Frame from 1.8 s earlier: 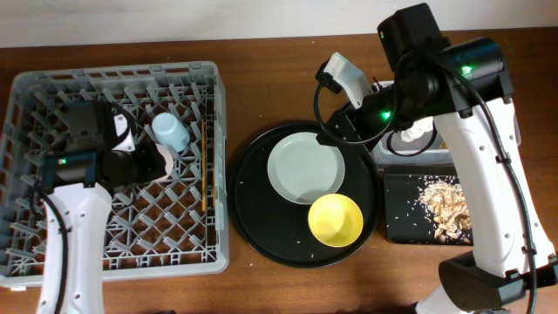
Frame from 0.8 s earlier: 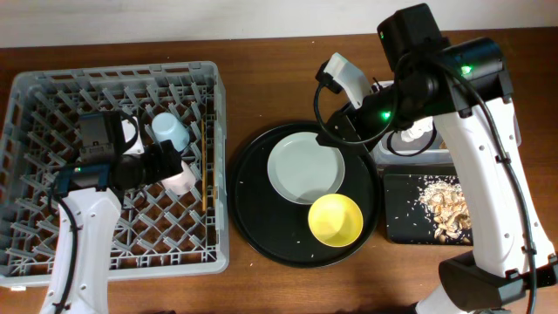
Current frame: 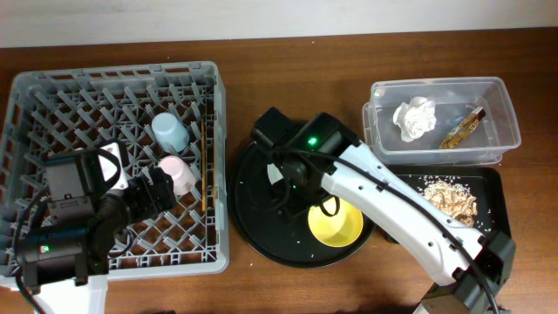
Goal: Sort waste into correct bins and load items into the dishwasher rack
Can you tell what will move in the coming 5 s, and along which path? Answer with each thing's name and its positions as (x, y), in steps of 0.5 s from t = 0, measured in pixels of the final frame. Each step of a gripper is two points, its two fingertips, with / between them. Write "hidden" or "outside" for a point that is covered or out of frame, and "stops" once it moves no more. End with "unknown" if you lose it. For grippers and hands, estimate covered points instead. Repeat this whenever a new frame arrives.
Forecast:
pale grey plate: (306, 167) (306, 167) (306, 167) (306, 167) (306, 167) (306, 167) (305, 167) (303, 166) (292, 144) (255, 94) (199, 71)
robot's left gripper: (124, 197)/(170, 180) (124, 200)/(171, 183) (127, 201)/(173, 184) (151, 200)/(186, 189) (259, 154)/(288, 161) (346, 145)/(370, 159) (339, 170)/(356, 180) (333, 173)/(346, 181) (337, 176)/(337, 176) (296, 104)/(296, 104) (188, 58)/(188, 58)
robot's right gripper: (286, 214)/(322, 193) (293, 187)/(328, 172) (426, 160)/(483, 174) (412, 154)/(464, 165) (441, 137)/(495, 156) stops

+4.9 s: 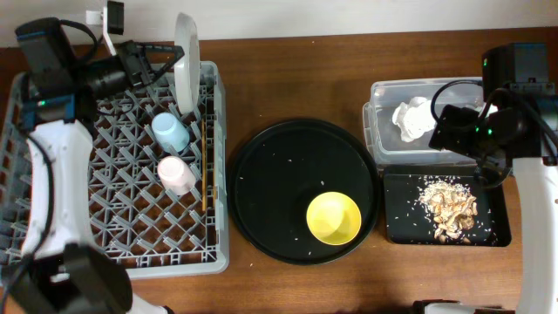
pale grey plate: (187, 64) (198, 83) (200, 96) (210, 95) stops
yellow bowl: (334, 218) (334, 218) (334, 218) (334, 218) (334, 218) (334, 218) (333, 218) (332, 217) (329, 215) (325, 214) (244, 162)
robot's left gripper: (184, 52)/(184, 52) (179, 68)/(179, 68) (189, 75)/(189, 75) (176, 82)/(179, 69) (207, 125)/(247, 119) (350, 223)/(375, 245) (348, 232)/(355, 238) (343, 239)/(347, 243) (344, 236)/(351, 242) (346, 236)/(346, 236) (259, 168)/(259, 168)

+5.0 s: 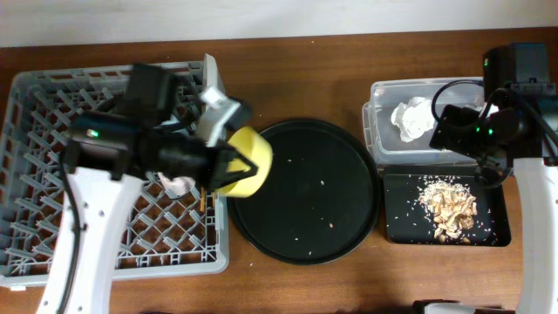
yellow bowl: (244, 162) (209, 190) (189, 210) (188, 232) stops
robot's left gripper: (259, 168)/(259, 168) (207, 197)/(207, 197) (170, 207)/(171, 205) (129, 194)/(148, 189) (143, 164)/(189, 159) (147, 160)/(190, 154) (147, 160)/(190, 154) (147, 160)/(190, 153) (147, 160)/(190, 154) (147, 160)/(190, 154) (100, 193)/(164, 196)
robot's right gripper: (443, 137)/(497, 156) (443, 136)/(497, 156) (443, 137)/(497, 156) (443, 137)/(497, 156) (443, 137)/(497, 156) (443, 137)/(497, 156) (505, 164)/outside (402, 180)/(447, 182) (386, 193)/(432, 186) (400, 190)/(447, 188) (400, 190)/(447, 187)

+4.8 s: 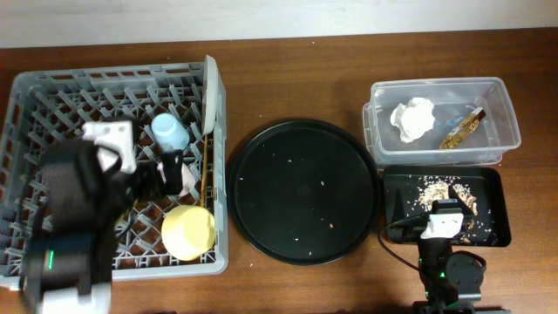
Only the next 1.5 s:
robot's left gripper: (132, 156)/(181, 153) (110, 250)/(172, 253) (125, 188)/(178, 189) (133, 204)/(179, 197)

